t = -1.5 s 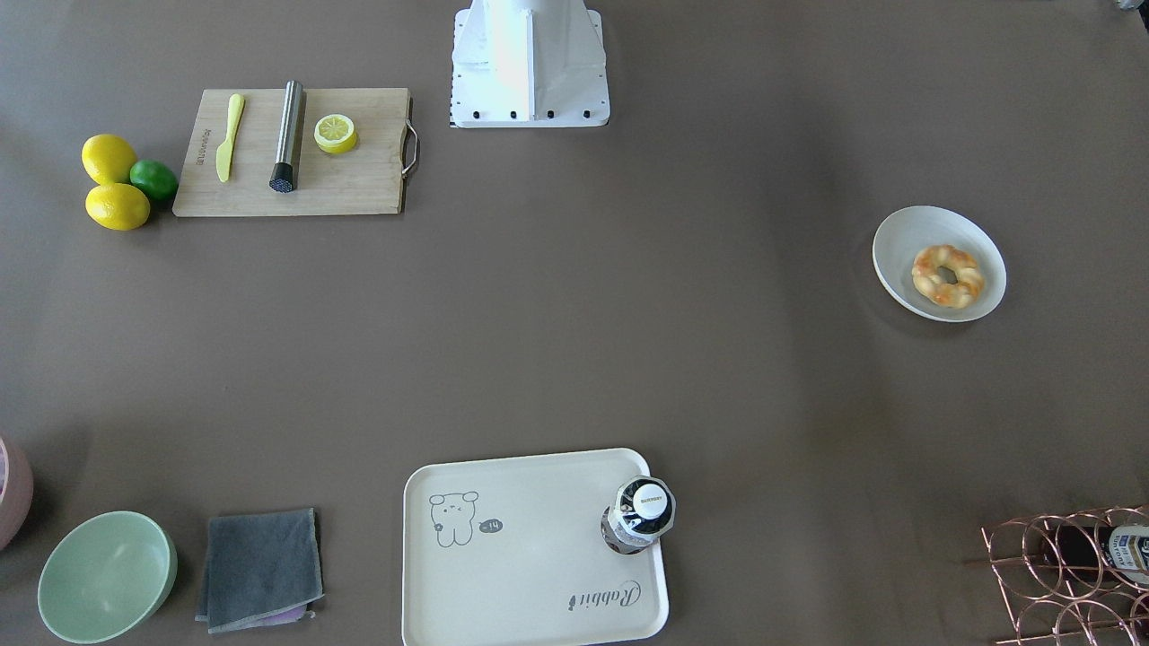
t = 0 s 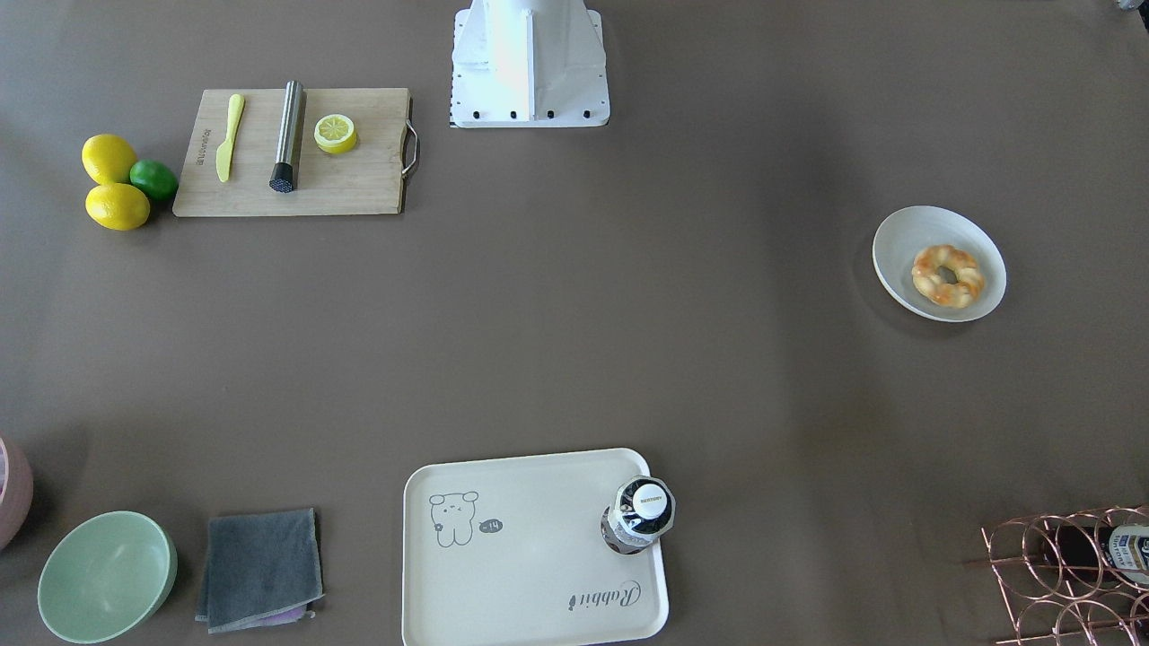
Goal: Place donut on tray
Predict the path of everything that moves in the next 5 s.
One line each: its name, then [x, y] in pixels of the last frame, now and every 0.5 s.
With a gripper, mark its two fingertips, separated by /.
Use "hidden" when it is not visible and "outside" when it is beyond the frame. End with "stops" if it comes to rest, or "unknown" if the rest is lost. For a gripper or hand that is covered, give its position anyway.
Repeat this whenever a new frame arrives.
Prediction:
robot's left gripper: outside outside outside outside outside [1136, 245]/[1076, 235] [1079, 260]/[1024, 246] [1044, 270]/[993, 258] [1040, 272]/[989, 259] [1015, 273]/[989, 266] [993, 274]/[988, 272]

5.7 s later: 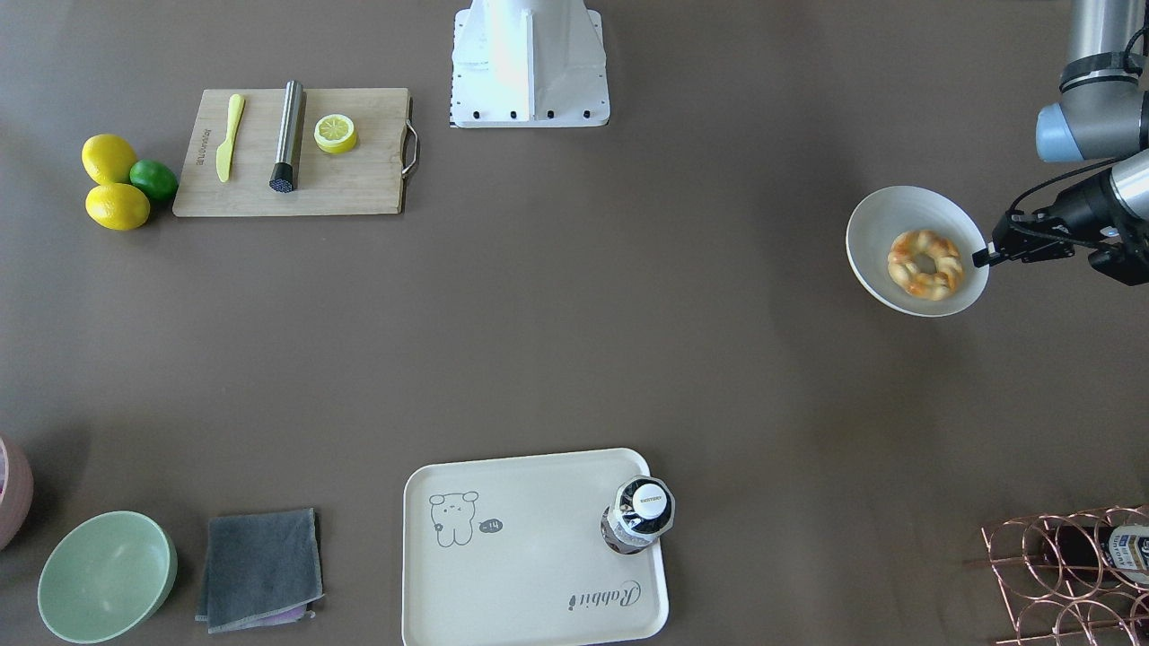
white shallow bowl: [917, 251] [831, 266] [744, 281] [658, 291] [572, 251] [541, 238] [510, 224] stops
golden twisted donut: [925, 266] [843, 281] [761, 296] [680, 307] [597, 265] [568, 251] [538, 237] stops
robot's left gripper: [976, 263]/[974, 262] [949, 285]/[948, 284] [853, 302]/[851, 301] [732, 294]/[730, 294] [651, 242]/[649, 242] [601, 212]/[598, 212] [591, 209]/[589, 209] [587, 207]/[585, 207] stops
robot's right gripper: outside [14, 315]/outside [217, 290]/[141, 314] [389, 257]/[315, 277] [416, 252]/[344, 271] [426, 247]/[355, 266] [438, 240]/[372, 260] [432, 247]/[394, 260] [439, 243]/[401, 256] [440, 244]/[408, 256] [429, 252]/[426, 254]

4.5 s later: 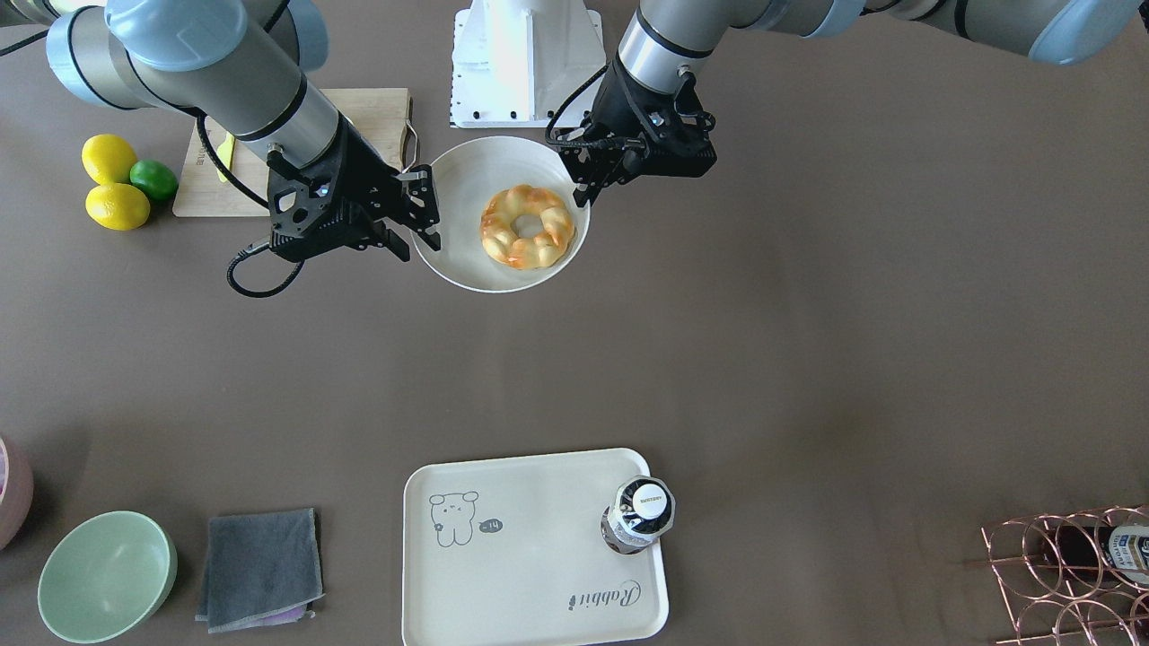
white shallow bowl: [501, 214] [505, 219] [510, 224] [507, 229] [493, 244] [463, 281] [470, 358] [490, 451] [486, 523] [488, 541] [491, 541]
golden twisted donut: [526, 228] [530, 235] [534, 241] [530, 247] [516, 262] [485, 299] [492, 377] [513, 473] [508, 544] [508, 561] [510, 561]
robot's left gripper: [583, 203]/[581, 203] [583, 203]/[581, 203] [594, 204]/[569, 204] [619, 202]/[555, 201] [630, 210]/[565, 210] [653, 214]/[588, 215] [700, 211]/[635, 212] [733, 206]/[669, 204] [788, 225]/[724, 223] [913, 259]/[845, 259] [1048, 271]/[974, 272]
robot's right gripper: [440, 244]/[408, 256] [430, 252]/[426, 254] [434, 251]/[430, 253] [433, 252]/[430, 253] [416, 261]/[412, 262] [386, 289]/[383, 290] [361, 361]/[358, 362] [407, 460]/[404, 460] [407, 535]/[403, 535] [401, 548]/[397, 548] [416, 536]/[412, 536]

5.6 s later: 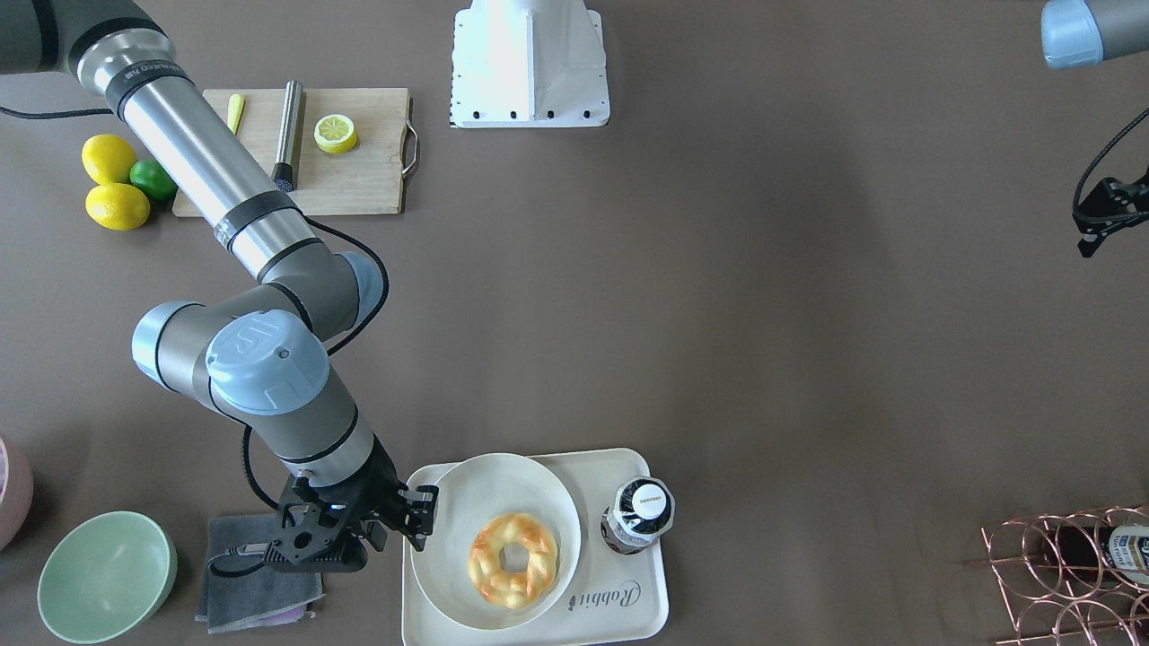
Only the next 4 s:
robot's left gripper: outside/[1085, 253] outside outside outside stops
robot's right gripper: [419, 543]/[390, 543] [292, 487]/[212, 482] [61, 353]/outside outside outside outside stops

